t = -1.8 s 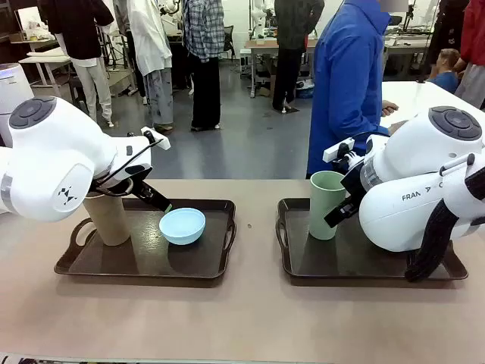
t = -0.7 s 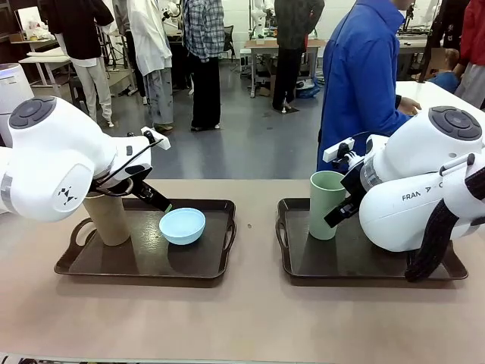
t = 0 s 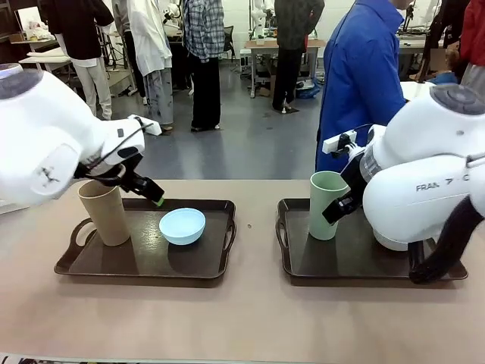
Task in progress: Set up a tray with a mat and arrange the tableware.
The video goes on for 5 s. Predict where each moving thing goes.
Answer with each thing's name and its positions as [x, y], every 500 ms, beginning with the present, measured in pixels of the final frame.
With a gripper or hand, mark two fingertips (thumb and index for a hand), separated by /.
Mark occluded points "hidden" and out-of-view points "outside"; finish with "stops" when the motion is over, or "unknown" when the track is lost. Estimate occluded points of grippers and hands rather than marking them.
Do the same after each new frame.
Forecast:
beige cloth mat: hidden hidden [416, 98] [397, 106] [376, 122] [364, 133] [352, 145] [352, 152] [357, 154] [348, 153] [339, 151]
hand on the left: outside outside [427, 90]/[439, 95] [402, 100]/[410, 109] [369, 118]/[367, 127] [349, 128]/[346, 136] [329, 138]/[324, 146] [326, 143]/[320, 151] [329, 145]/[324, 153] [320, 142]/[315, 150] [311, 140]/[305, 148]
hand on the right: outside outside [410, 89]/[420, 91] [398, 94]/[403, 98] [389, 108]/[387, 114] [379, 122]/[381, 129] [369, 137]/[376, 144] [371, 145]/[380, 151] [378, 147]/[386, 153] [369, 145]/[377, 151] [360, 143]/[368, 149]
robot's left gripper: [161, 202]/[133, 189] [132, 211]/[102, 201] [105, 191]/[89, 196] [54, 176]/[48, 200] [33, 188]/[23, 216] [35, 189]/[21, 215] [33, 193]/[13, 217] stops
robot's right gripper: [357, 206]/[328, 221] [403, 230]/[362, 241] [462, 209]/[419, 204] outside/[476, 186] outside outside stops

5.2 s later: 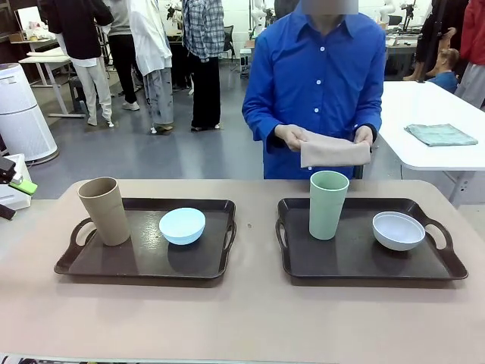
beige cloth mat: [335, 151] [341, 149] [346, 142] [347, 142] [338, 145] [340, 145] [341, 145] [342, 145] [343, 143] [344, 136] [344, 129]
hand on the left: [307, 139]/[302, 147] [311, 140]/[308, 149] [324, 145]/[320, 153] [331, 125]/[331, 133] [341, 104]/[338, 120] [338, 108]/[337, 118] [337, 112]/[337, 120] [338, 114]/[338, 122] [333, 113]/[334, 122] [309, 103]/[311, 112] [291, 90]/[294, 98]
hand on the right: [356, 142]/[365, 148] [363, 136]/[372, 144] [364, 122]/[368, 130] [356, 115]/[359, 121] [347, 113]/[348, 121] [341, 112]/[345, 120] [344, 112]/[346, 119] [349, 112]/[349, 118] [360, 110]/[358, 115] [393, 100]/[395, 104] [418, 96]/[423, 100]
robot's left gripper: [33, 193]/[13, 216] [38, 176]/[18, 193] [83, 128]/[63, 124] [146, 141]/[152, 121] [201, 145]/[204, 124] [194, 142]/[200, 120] [250, 153]/[254, 131] [279, 181]/[282, 162] [289, 187]/[288, 168] [289, 187]/[289, 169] [285, 188]/[285, 172]
robot's right gripper: outside outside outside outside/[453, 206] [478, 212]/[433, 197] [475, 210]/[430, 196] [453, 215]/[411, 202] [443, 227]/[403, 217] [446, 219]/[407, 213] [444, 221]/[406, 215] [435, 228]/[398, 223]

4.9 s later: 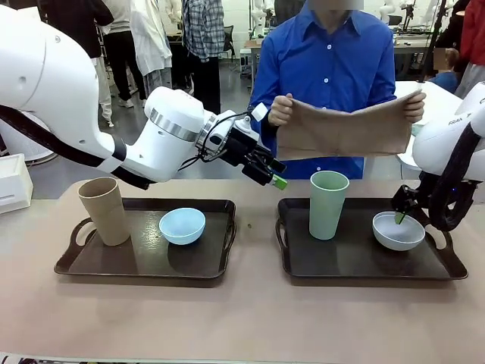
green cup: [328, 205] [328, 205] [328, 205] [330, 206] [333, 206] [338, 207] [339, 205] [338, 204] [336, 189] [322, 133] [317, 136]
pale gray bowl: [399, 231] [399, 231] [399, 231] [399, 231] [399, 231] [399, 231] [397, 230] [391, 227] [391, 221] [413, 175] [428, 150]
beige cloth mat: [345, 130] [339, 123] [326, 115] [332, 125] [345, 124] [354, 125] [337, 131] [333, 132] [329, 133] [331, 138] [330, 140]
hand on the left: [289, 96]/[293, 104] [296, 68]/[298, 76] [334, 40]/[331, 49] [353, 59]/[349, 69] [348, 89]/[346, 96] [335, 98]/[332, 105] [334, 84]/[334, 92] [334, 79]/[331, 90] [336, 84]/[333, 92] [326, 93]/[324, 100] [322, 102]/[321, 110]
hand on the right: [420, 92]/[424, 96] [411, 114]/[418, 117] [361, 141]/[365, 150] [353, 71]/[347, 80] [359, 68]/[354, 77] [385, 78]/[382, 86] [358, 95]/[356, 102] [341, 84]/[338, 90] [339, 86]/[336, 93] [346, 99]/[342, 105] [344, 103]/[340, 109]
robot's left gripper: [285, 187]/[285, 171] [296, 205]/[296, 190] [306, 208]/[308, 192] [317, 216]/[322, 198] [326, 220]/[332, 200] [343, 222]/[346, 209] [341, 222]/[345, 204] [343, 215]/[344, 210] [341, 209]/[341, 193] [330, 152]/[328, 134] [322, 156]/[319, 134]
robot's right gripper: [436, 228]/[399, 222] [434, 229]/[397, 224] [434, 230]/[396, 224] [433, 231]/[396, 226] [431, 232]/[395, 228] [418, 235]/[397, 233] [414, 235]/[400, 234] [409, 232]/[407, 232] [410, 228]/[408, 227] [433, 184]/[431, 184] [451, 155]/[449, 155]

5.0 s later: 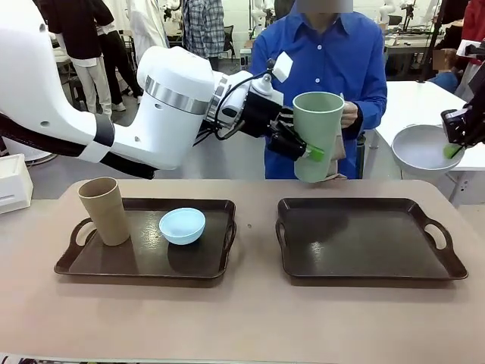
green cup: [317, 136] [317, 135] [318, 135] [318, 135] [318, 135] [318, 135] [318, 135] [318, 135] [318, 136] [319, 138] [321, 148]
pale gray bowl: [428, 150] [428, 150] [428, 150] [428, 150] [428, 150] [428, 150] [428, 150] [428, 150] [428, 151] [428, 154] [422, 165]
beige cloth mat: [330, 140] [336, 142] [342, 143] [352, 169] [363, 209] [370, 247] [370, 255] [369, 250] stops
hand on the left: [322, 102]/[321, 110] [294, 107]/[295, 114] [265, 111]/[268, 118] [263, 148]/[267, 154] [279, 205]/[282, 212] [280, 234]/[275, 250] [277, 207]/[270, 217] [270, 190]/[266, 197] [269, 181]/[267, 186] [279, 172]/[277, 177] [287, 164]/[285, 170]
hand on the right: [344, 103]/[340, 109] [386, 98]/[388, 103] [429, 93]/[435, 97] [454, 130]/[461, 138] [467, 195]/[472, 209] [464, 235]/[477, 253] [422, 207]/[432, 216] [407, 189]/[414, 195] [391, 179]/[396, 184] [361, 172]/[364, 179] [346, 168]/[347, 175]
robot's left gripper: [322, 156]/[319, 134] [323, 155]/[321, 133] [323, 155]/[321, 133] [323, 155]/[321, 133] [323, 155]/[321, 133] [323, 155]/[321, 133] [323, 155]/[321, 133] [323, 155]/[321, 133] [323, 155]/[321, 133] [323, 155]/[321, 133] [327, 170]/[325, 150]
robot's right gripper: [451, 155]/[449, 155] [452, 155]/[449, 155] [452, 155]/[449, 155] [452, 155]/[449, 155] [452, 155]/[449, 155] [452, 155]/[449, 155] [452, 155]/[449, 155] [452, 155]/[449, 155] [452, 155]/[449, 155] [452, 155]/[449, 155] [445, 176]/[442, 176]

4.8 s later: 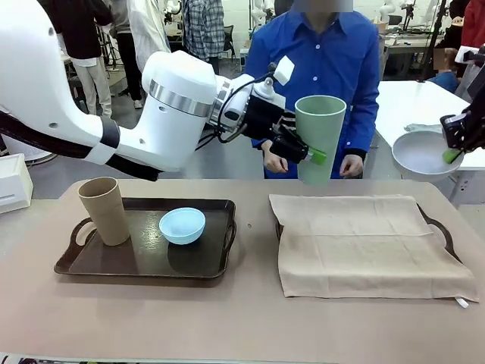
green cup: [319, 139] [324, 162] [329, 186] [330, 198] [329, 203] [328, 206] stops
pale gray bowl: [427, 155] [414, 180] [402, 205] [392, 219] [386, 222] [385, 226] stops
teal folded cloth: [441, 135] [441, 135] [441, 135] [441, 135] [441, 135] [441, 135] [441, 135] [441, 135] [441, 135] [437, 130] [424, 116]
hand on the left: [286, 166]/[283, 171] [289, 162]/[287, 168] [293, 157]/[290, 164] [296, 157]/[292, 165] [317, 164]/[312, 172] [353, 157]/[348, 164] [390, 140]/[385, 147] [427, 129]/[423, 136] [454, 133]/[455, 141] [457, 128]/[458, 137] [443, 116]/[445, 125]
hand on the right: [343, 168]/[344, 175] [351, 169]/[351, 176] [358, 169]/[358, 176] [354, 162]/[356, 170] [351, 148]/[355, 154] [363, 130]/[370, 131] [382, 120]/[391, 118] [399, 117]/[407, 116] [410, 119]/[419, 118] [422, 116]/[431, 115] [417, 104]/[427, 103]
robot's left gripper: [324, 159]/[322, 138] [330, 190]/[330, 170] [335, 209]/[336, 188] [332, 220]/[335, 198] [333, 221]/[336, 199] [331, 224]/[334, 201] [325, 221]/[325, 200] [310, 225]/[309, 207] [282, 212]/[279, 197] [238, 192]/[223, 179] [196, 182]/[176, 168]
robot's right gripper: [450, 160]/[448, 160] [429, 196]/[427, 196] [417, 218]/[415, 218] [411, 225]/[409, 225] [403, 227]/[401, 227] [416, 230]/[390, 227] [418, 224]/[396, 221] [432, 210]/[400, 204] [451, 203]/[417, 200] [471, 185]/[431, 189] outside/[453, 189]

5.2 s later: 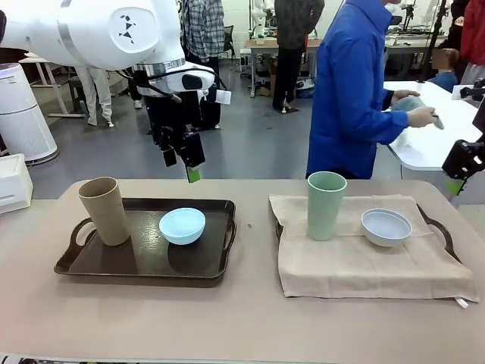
teal folded cloth: [415, 111] [399, 115] [388, 125] [330, 128] [278, 130] [235, 132] [198, 135] [183, 144] [177, 145] [181, 144] [167, 150]
hand on the left: [434, 110]/[437, 119] [399, 113]/[399, 123] [379, 119]/[377, 129] [315, 118]/[309, 127] [264, 117]/[254, 125] [231, 117]/[219, 122] [202, 118]/[187, 119] [177, 126]/[165, 129] [154, 133]/[147, 136] [156, 131]/[149, 136] [140, 136]/[132, 141]
hand on the right: [409, 96]/[419, 95] [397, 99]/[407, 100] [380, 111]/[396, 113] [336, 116]/[347, 121] [292, 121]/[299, 128] [246, 125]/[252, 134] [208, 129]/[213, 140] [196, 138]/[204, 148] [194, 138]/[203, 147] [202, 139]/[211, 147] [192, 144]/[200, 151]
robot's left gripper: [193, 180]/[172, 165] [197, 184]/[176, 170] [197, 183]/[176, 169] [142, 172]/[124, 169] [71, 148]/[57, 159] [19, 136]/[21, 162] [2, 153]/[6, 187] [5, 157]/[2, 191] stops
robot's right gripper: outside/[454, 192] outside/[453, 190] outside/[453, 190] outside/[468, 189] outside outside outside stops

